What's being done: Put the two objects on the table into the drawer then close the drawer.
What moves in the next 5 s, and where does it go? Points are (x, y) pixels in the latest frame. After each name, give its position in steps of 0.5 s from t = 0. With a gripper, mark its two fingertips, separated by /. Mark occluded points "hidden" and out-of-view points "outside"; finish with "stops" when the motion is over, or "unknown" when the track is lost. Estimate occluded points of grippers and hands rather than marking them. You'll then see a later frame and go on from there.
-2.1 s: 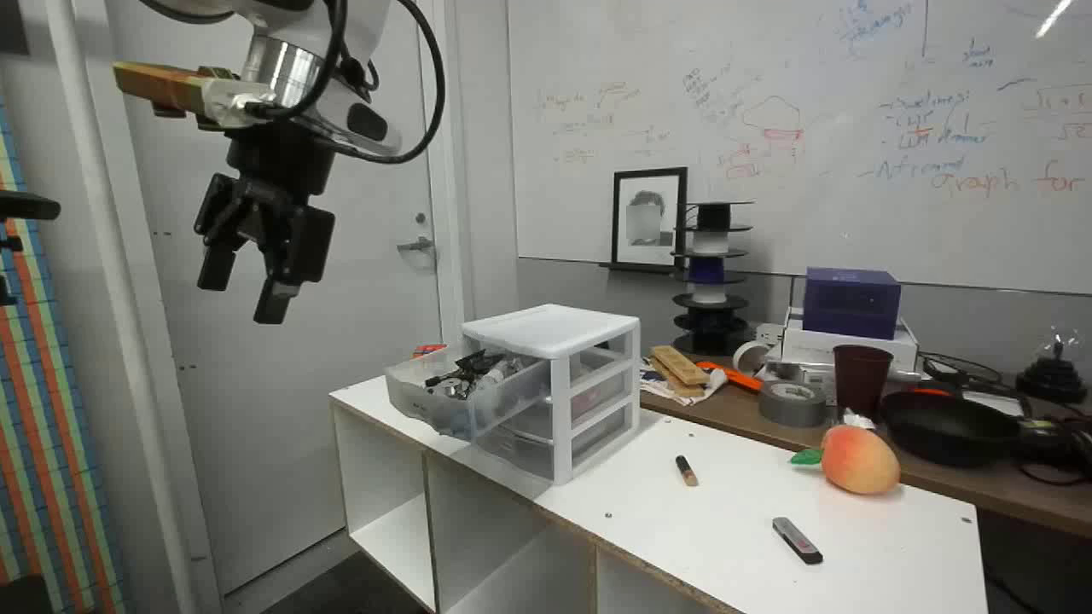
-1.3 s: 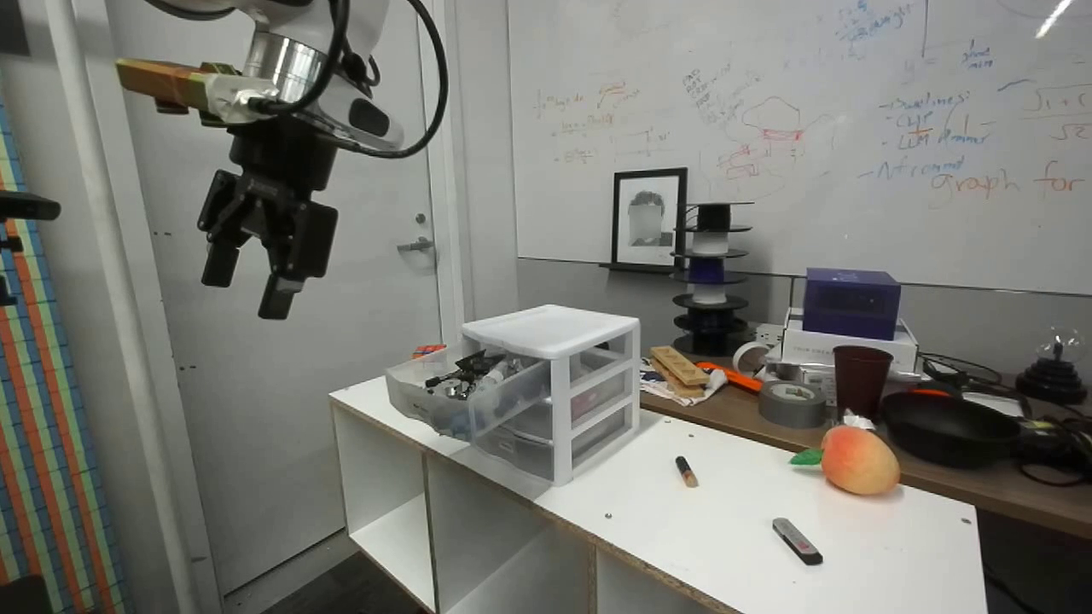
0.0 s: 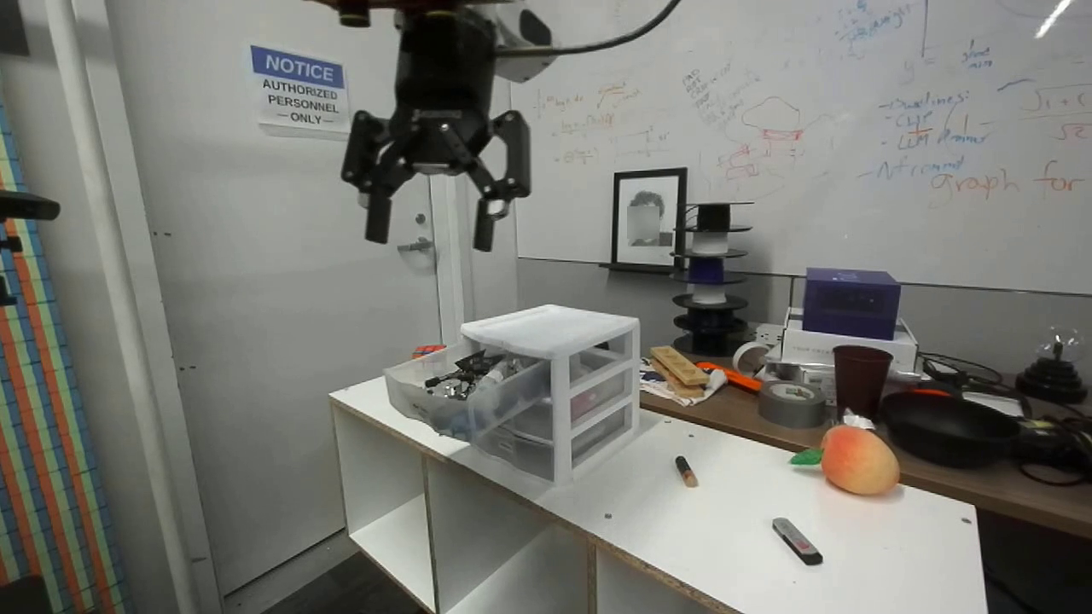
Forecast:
black and copper battery: (686, 471) (686, 471) (686, 471) (686, 471) (686, 471) (686, 471) (686, 471) (689, 472) (695, 474) (702, 475) (686, 428)
gripper: (484, 249)/(384, 243) (686, 303)/(571, 304) (701, 408)/(621, 414) (703, 383)/(636, 394) (711, 393)/(642, 400) (723, 435)/(654, 439) (705, 445)/(641, 451) (716, 467)/(657, 472) (701, 480)/(680, 482) (702, 483)/(690, 485) (697, 441)/(684, 443)

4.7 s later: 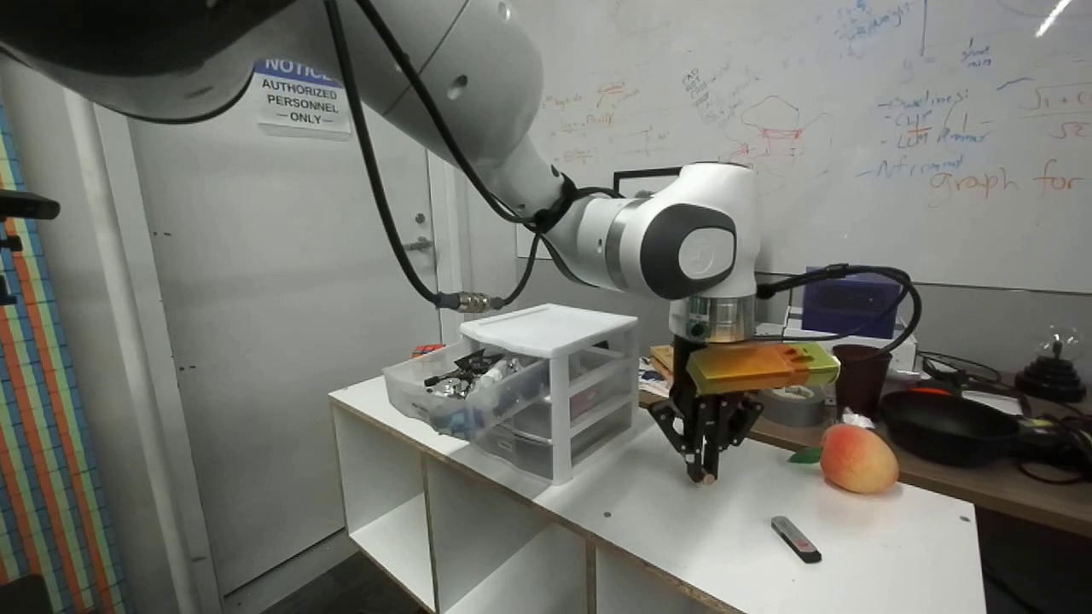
black and copper battery: (705, 471) (669, 392) (625, 334) (493, 320) (430, 328) (448, 338) (462, 351) hidden hidden hidden hidden
gripper: (708, 480)/(696, 482) (675, 399)/(662, 400) (636, 342)/(622, 344) (496, 318)/(482, 320) (441, 330)/(426, 332) (458, 344)/(444, 345) (475, 356)/(452, 357) (532, 312)/(463, 317) (701, 275)/(597, 290) (786, 412)/(684, 417) (808, 463)/(721, 467)

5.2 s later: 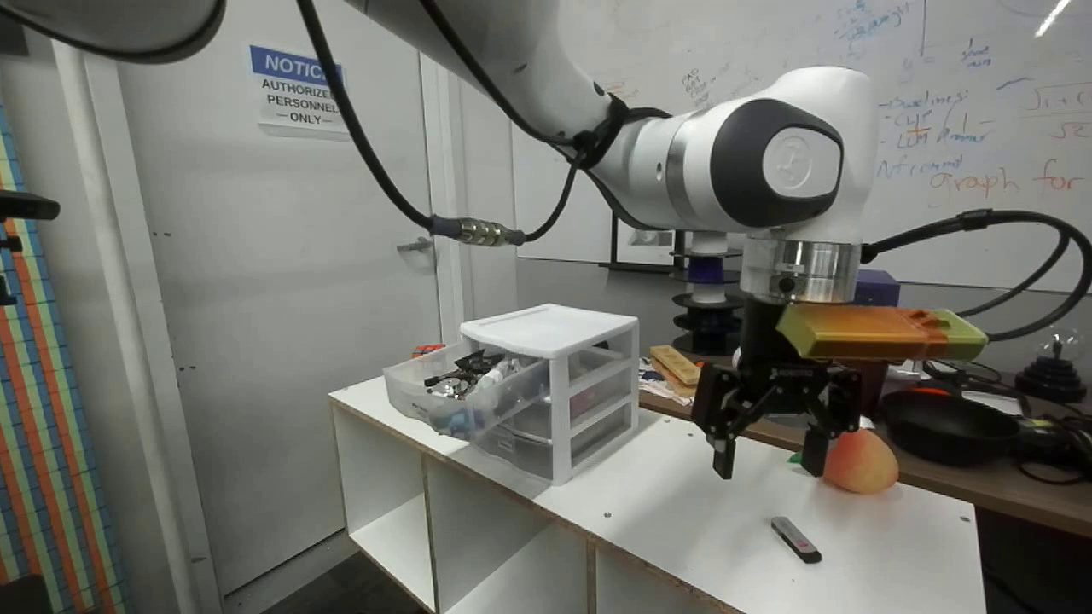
black and silver USB drive: (797, 541) (797, 541) (797, 541) (798, 542) (807, 545) (785, 484) (734, 408) (676, 355) (566, 326) (429, 308) (370, 294)
gripper: (810, 477)/(727, 480) (805, 512)/(732, 518) (815, 531)/(752, 544) (810, 541)/(779, 549) (823, 558)/(810, 563) (804, 502)/(792, 506) (748, 402)/(734, 406) (695, 353)/(679, 356) (600, 318)/(584, 320) (446, 310)/(428, 312) (333, 293)/(314, 297)

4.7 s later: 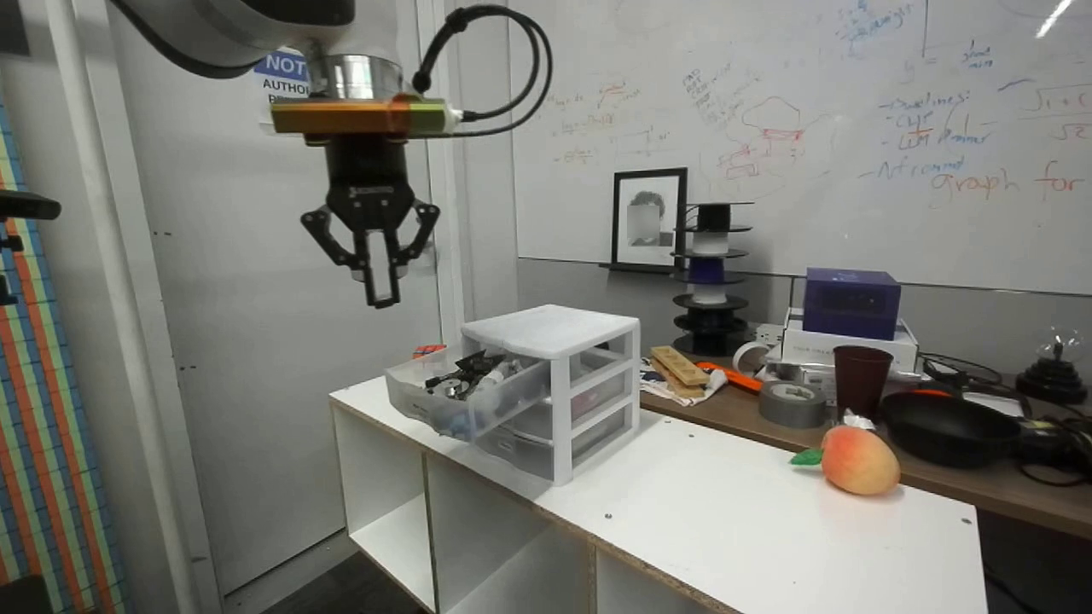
black and silver USB drive: (384, 302) (363, 290) (381, 306) (431, 330) (456, 362) (460, 383) (461, 384) (461, 384) (462, 383) (482, 371) hidden
clear plastic drawer: (473, 389) (473, 389) (473, 389) (473, 389) (473, 389) (473, 389) (473, 389) (473, 389) (475, 389) (499, 378) (528, 365)
gripper: (397, 302)/(379, 304) (339, 289)/(320, 292) (395, 299)/(378, 302) (443, 333)/(428, 335) (471, 347)/(455, 349) (481, 343)/(429, 345) (390, 339)/(337, 332) (371, 390)/(327, 374) (385, 446)/(343, 426) (435, 410)/(420, 407) (471, 402)/(471, 402)

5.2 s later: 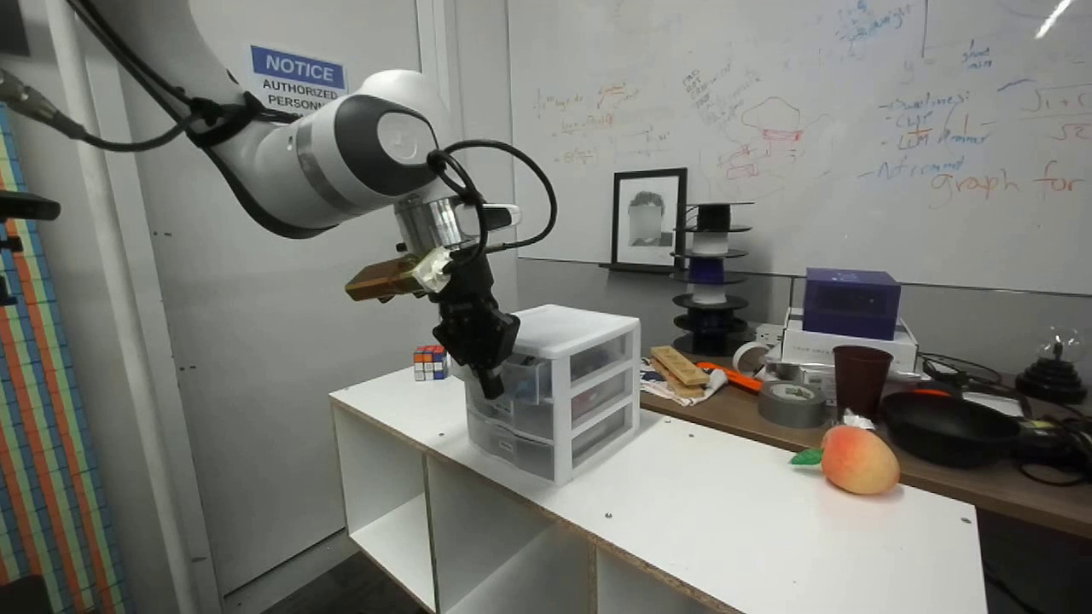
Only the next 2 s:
gripper: (495, 396)/(495, 396) (512, 386)/(512, 386) (497, 387)/(497, 387) (384, 353)/(383, 352) (285, 235)/(274, 231)

